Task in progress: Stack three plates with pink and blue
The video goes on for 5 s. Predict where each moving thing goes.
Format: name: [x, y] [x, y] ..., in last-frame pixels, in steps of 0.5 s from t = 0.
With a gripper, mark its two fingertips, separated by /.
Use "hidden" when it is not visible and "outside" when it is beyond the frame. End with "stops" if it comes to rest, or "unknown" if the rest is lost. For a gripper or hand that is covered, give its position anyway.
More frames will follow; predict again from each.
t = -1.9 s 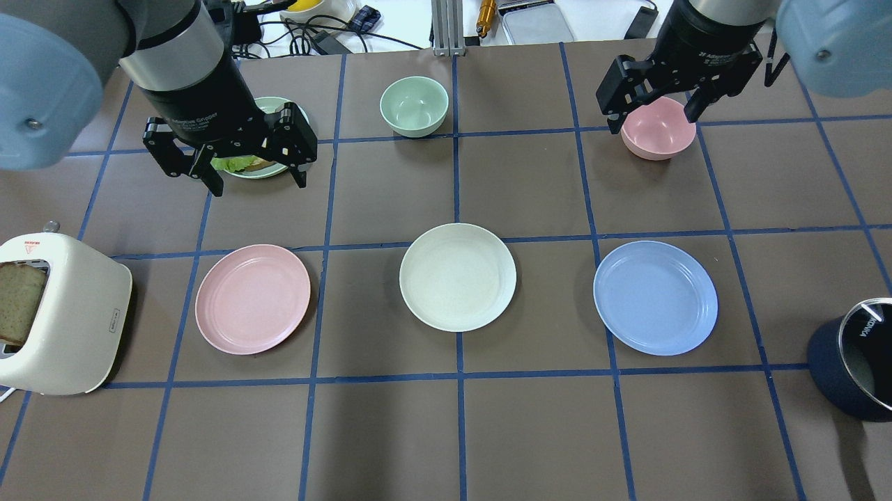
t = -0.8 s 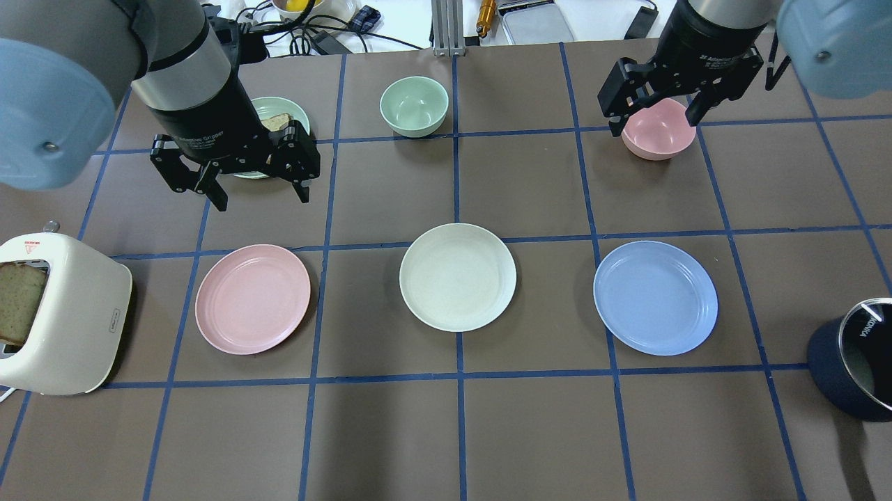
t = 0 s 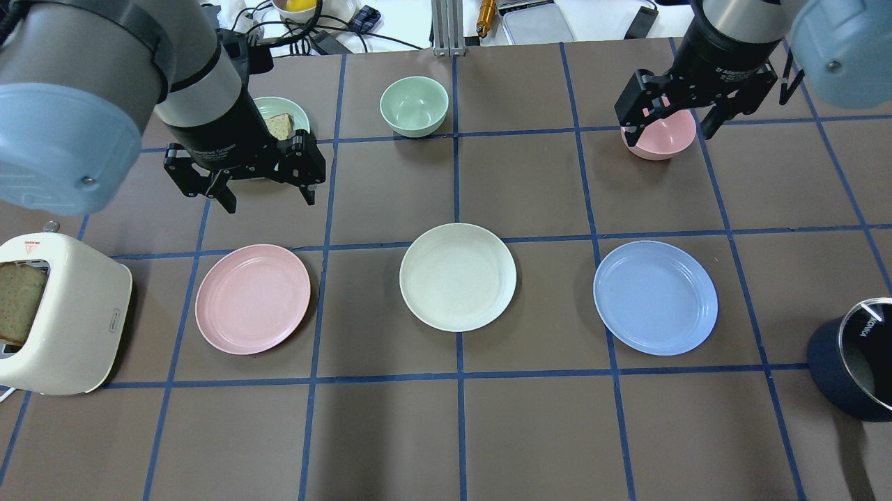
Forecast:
pink plate: [252, 298] [252, 298] [252, 298] [252, 298] [252, 298] [252, 298] [252, 298] [252, 298] [250, 292] [248, 285] [239, 278]
robot's left gripper: [249, 209]/[317, 202] [274, 231]/[332, 225] [289, 250]/[327, 247] [293, 258]/[319, 257] [295, 267]/[315, 267] [292, 269]/[312, 268] [297, 271]/[312, 270] [299, 273]/[310, 271] [301, 274]/[311, 273] [303, 273]/[306, 273] [295, 269]/[297, 269]
robot's right gripper: [641, 146]/[708, 143] [667, 182]/[727, 183] [689, 233]/[743, 233] [689, 281]/[741, 284] [685, 299]/[736, 303] [685, 301]/[736, 306] [685, 304]/[736, 309] [689, 306]/[723, 309] [696, 308]/[712, 309] [702, 308]/[708, 308] [704, 305]/[710, 306]

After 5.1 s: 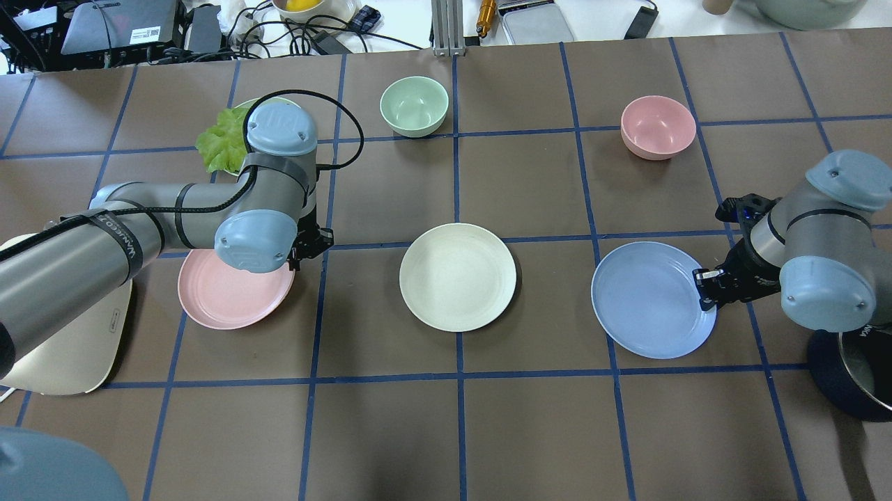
pink plate: [237, 277] [273, 258] [308, 238] [344, 219] [430, 239] [449, 266] [453, 272] stops
blue plate: [654, 299] [658, 295] [662, 290] [666, 285] [673, 273] [680, 269] [679, 270] [678, 270] [677, 270] [674, 269] [669, 265]
robot's left gripper: [293, 266]/[295, 266] [307, 236]/[309, 236] [362, 215]/[364, 215] [436, 211]/[438, 211] [492, 224]/[494, 224] [502, 253]/[504, 253] [507, 257]/[509, 256] [509, 257]/[511, 256] [508, 256]/[510, 255] [508, 254]/[510, 253] [501, 256]/[512, 255]
robot's right gripper: [705, 305]/[711, 306] [711, 300]/[715, 300] [717, 292]/[721, 292] [726, 277]/[730, 277] [731, 271]/[735, 271] [740, 266]/[743, 266] stops

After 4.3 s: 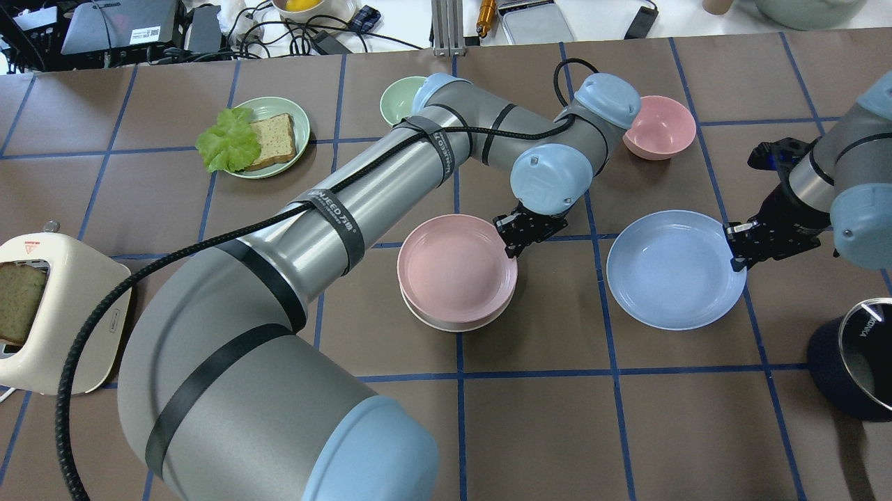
blue plate: [676, 270] [671, 267] [667, 264] [662, 260] [609, 251] [555, 242] [490, 243] [456, 252] [456, 254] [457, 260] [457, 267]
robot's left gripper: [509, 254]/[510, 254] [506, 256]/[509, 255] [494, 250]/[526, 245] [483, 206]/[535, 199] [446, 151]/[506, 146] [387, 121]/[452, 116] [330, 112]/[399, 110] [277, 137]/[349, 137] [252, 174]/[329, 174] [242, 191]/[319, 188] [217, 182]/[295, 175]
robot's right gripper: [736, 266]/[739, 267] [735, 265]/[739, 266] [735, 265]/[739, 265] [720, 260]/[724, 260] [669, 252]/[672, 252] [600, 242]/[603, 243] [526, 254]/[529, 256] [507, 263]/[510, 264] [509, 263]/[512, 264] [517, 268]/[520, 270] [513, 261]/[528, 267]

